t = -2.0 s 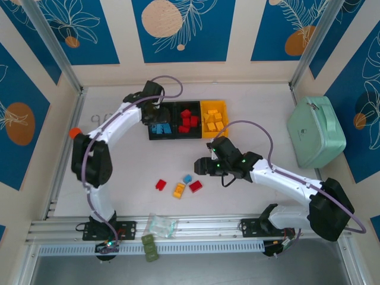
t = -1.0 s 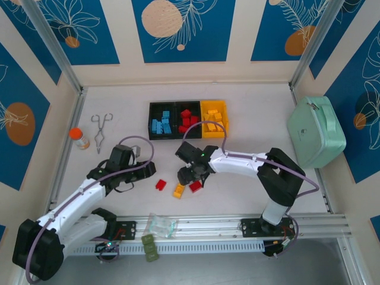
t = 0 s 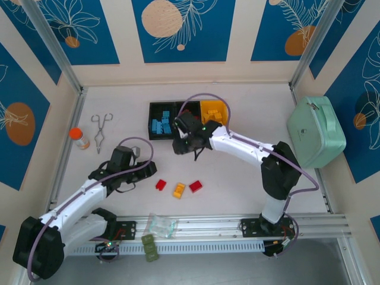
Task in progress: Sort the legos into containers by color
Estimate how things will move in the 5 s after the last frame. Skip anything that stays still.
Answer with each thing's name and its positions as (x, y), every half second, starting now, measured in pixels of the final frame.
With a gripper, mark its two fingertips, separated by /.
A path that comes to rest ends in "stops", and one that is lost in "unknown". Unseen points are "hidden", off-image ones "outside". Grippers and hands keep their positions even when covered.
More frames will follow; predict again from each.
robot's left gripper: (146, 172)/(155, 168) (145, 174)/(154, 169) (145, 177)/(154, 172) (145, 177)/(154, 172) (145, 177)/(154, 172) (148, 180)/(158, 177) (153, 180)/(166, 181) (155, 185)/(164, 187) (165, 174)/(170, 175) (184, 136)/(189, 137) (185, 113)/(190, 113)
robot's right gripper: (179, 149)/(184, 147) (167, 121)/(173, 120) (165, 113)/(171, 112) (165, 112)/(175, 111) (169, 120)/(180, 118) (195, 153)/(207, 150) (208, 169)/(220, 169) (206, 171)/(218, 171) (205, 171)/(217, 171) (208, 173)/(219, 174) (208, 173)/(220, 174)

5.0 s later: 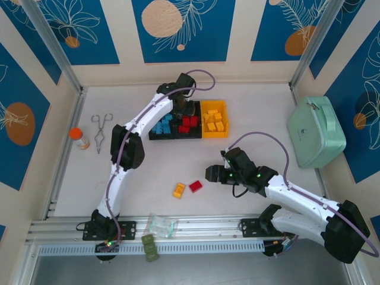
red lego brick: (195, 186) (195, 186) (195, 186) (195, 186) (195, 186) (195, 186) hidden hidden hidden hidden (194, 127)
robot's left gripper: (185, 113)/(190, 113) (186, 115)/(191, 116) (183, 115)/(194, 116) (173, 126)/(184, 127) (152, 167)/(163, 166) (151, 170)/(162, 169) (154, 171)/(164, 169) (156, 169)/(166, 167) (156, 169)/(166, 166) (155, 171)/(165, 168) (155, 172)/(165, 169)
robot's right gripper: (208, 173)/(220, 174) (208, 173)/(220, 174) (209, 173)/(220, 175) (204, 176)/(217, 177) (194, 182)/(211, 178) (189, 187)/(204, 181) (193, 187)/(202, 182) (193, 166)/(202, 164) (188, 130)/(197, 129) (187, 122)/(196, 121) (188, 124)/(200, 122)

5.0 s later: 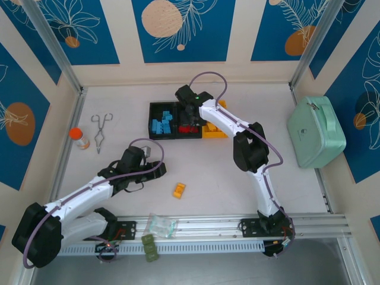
yellow lego brick: (179, 190) (179, 190) (179, 190) (179, 190) (179, 190) (180, 186) (185, 175) (200, 147) (211, 125) (211, 121) (210, 119)
robot's left gripper: (155, 172)/(165, 169) (156, 173)/(165, 170) (165, 176)/(174, 174) (170, 175)/(181, 176) (175, 180)/(186, 184) (178, 187)/(183, 189) (184, 171)/(190, 173) (199, 143)/(204, 145) (210, 121)/(215, 123) (209, 116)/(214, 117) (207, 112)/(218, 115)
robot's right gripper: (188, 124)/(200, 122) (187, 125)/(200, 124) (203, 143)/(217, 143) (219, 172)/(232, 173) (220, 176)/(232, 179) (221, 180)/(233, 183) (220, 179)/(232, 182) (225, 168)/(236, 172) (227, 161)/(238, 166) stops

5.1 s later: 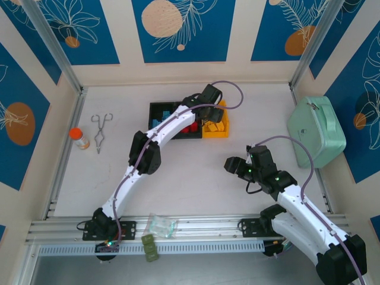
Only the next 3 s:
robot's left gripper: (207, 111)/(218, 115) (196, 114)/(208, 118) (162, 130)/(181, 134) (129, 140)/(151, 141) (105, 139)/(128, 137) (109, 140)/(130, 140) (111, 136)/(131, 137)
robot's right gripper: (228, 164)/(239, 168) (226, 162)/(239, 168) (217, 151)/(235, 156) (216, 138)/(237, 140) (238, 134)/(260, 135) (246, 134)/(266, 136) (244, 134)/(264, 135)

